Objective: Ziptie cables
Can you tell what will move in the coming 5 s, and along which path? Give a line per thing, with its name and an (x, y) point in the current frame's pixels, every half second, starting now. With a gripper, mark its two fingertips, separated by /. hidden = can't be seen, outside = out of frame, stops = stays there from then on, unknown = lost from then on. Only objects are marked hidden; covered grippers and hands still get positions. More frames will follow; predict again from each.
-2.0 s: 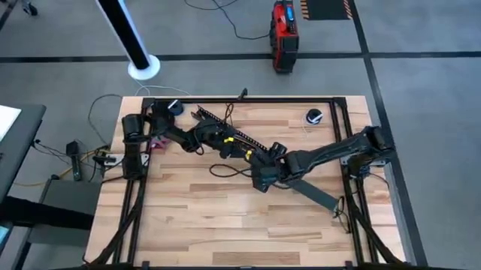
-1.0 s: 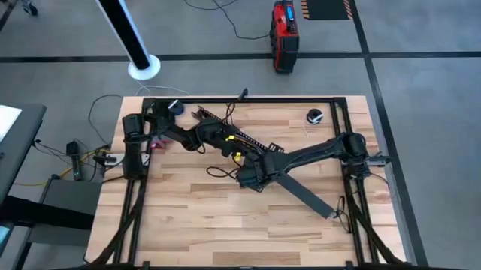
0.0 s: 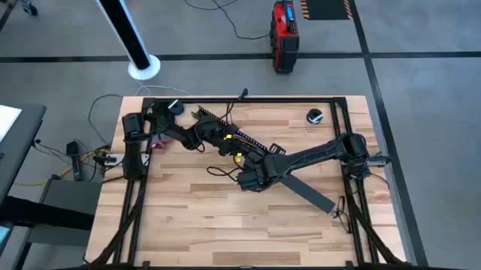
long black slotted cable duct: (263, 160) (266, 161) (265, 159) (263, 156) (262, 159) (263, 168) (264, 174) (259, 179) (254, 183) stops
bundle of thin colored cables: (245, 144) (247, 145) (246, 144) (244, 143) (243, 144) (243, 150) (242, 155) (237, 159) (233, 161) stops
left gripper: (240, 142)/(237, 146) (237, 140)/(234, 144) (238, 138)/(234, 142) (240, 137)/(236, 141) (240, 139)/(237, 143) (238, 142)/(234, 145) (234, 145)/(230, 148) (231, 146)/(227, 149) stops
right gripper: (238, 150)/(247, 146) (241, 151)/(249, 147) (239, 144)/(245, 141) (237, 137)/(240, 135) (236, 138)/(240, 136) (236, 147)/(240, 144) (236, 153)/(240, 150) (234, 155)/(238, 152) stops

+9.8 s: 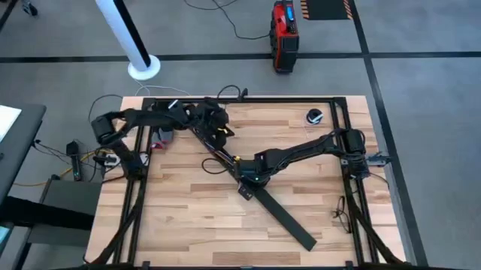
long black slotted cable duct: (247, 183) (247, 184) (248, 186) (254, 187) (255, 187) (256, 186) (259, 186) stops
black zip tie: (223, 121) hidden hidden (207, 143) (217, 147) (217, 149) (217, 149) (217, 145) (217, 134) stops
left gripper: (228, 140)/(221, 146) (214, 146)/(207, 151) (212, 136)/(202, 146) (209, 141)/(199, 150) (215, 143)/(207, 152) (216, 144)/(208, 152) (215, 142)/(208, 150) (217, 145)/(212, 151) (218, 146)/(214, 150) stops
right gripper: (225, 157)/(228, 153) (225, 157)/(228, 154) (227, 161)/(230, 157) (230, 164)/(233, 160) (228, 163)/(231, 159) (228, 162)/(231, 159) (231, 164)/(234, 161) (231, 166)/(234, 162) stops

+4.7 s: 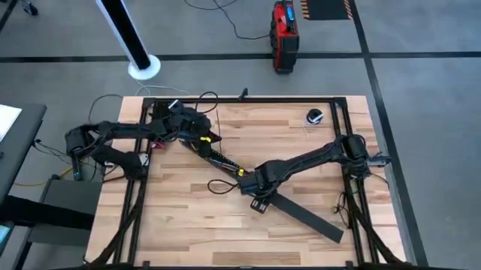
right gripper: (232, 168)/(235, 164) (234, 169)/(237, 165) (233, 170)/(236, 166) (232, 169)/(235, 165) (230, 168)/(233, 165) (229, 168)/(232, 164) (227, 169)/(230, 165) (226, 169)/(229, 165) (226, 169)/(229, 164) (224, 170)/(228, 162) (220, 173)/(225, 161)

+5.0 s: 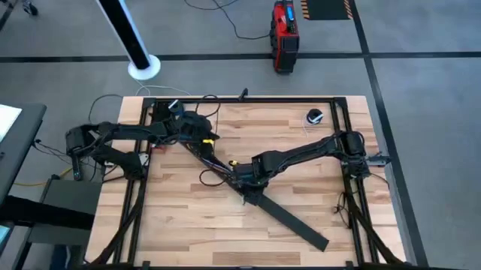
black zip tie: (216, 133) (209, 146) (211, 140) (213, 143) (212, 143) (212, 143) (212, 142) (211, 140) stops
left gripper: (218, 147)/(215, 150) (213, 147)/(207, 152) (200, 145)/(195, 151) (205, 150)/(201, 154) (207, 151)/(203, 155) (209, 152)/(206, 156) (211, 153)/(207, 157) stops

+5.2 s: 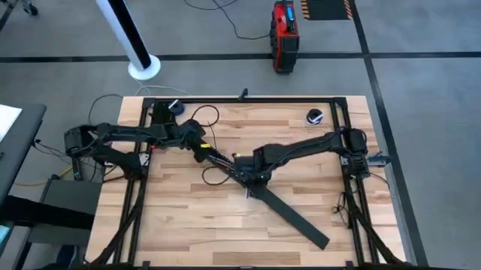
long black slotted cable duct: (256, 191) (256, 191) (256, 189) (256, 187) (256, 185) (256, 186) (256, 187) (254, 183) stops
right gripper: (224, 170)/(228, 157) (224, 170)/(228, 157) (223, 167)/(227, 154) (222, 163)/(225, 151) (222, 157)/(225, 146) (220, 166)/(223, 154) (219, 165)/(222, 153) (219, 160)/(222, 148) (220, 155)/(223, 143) (220, 151)/(223, 139) (221, 164)/(224, 151)

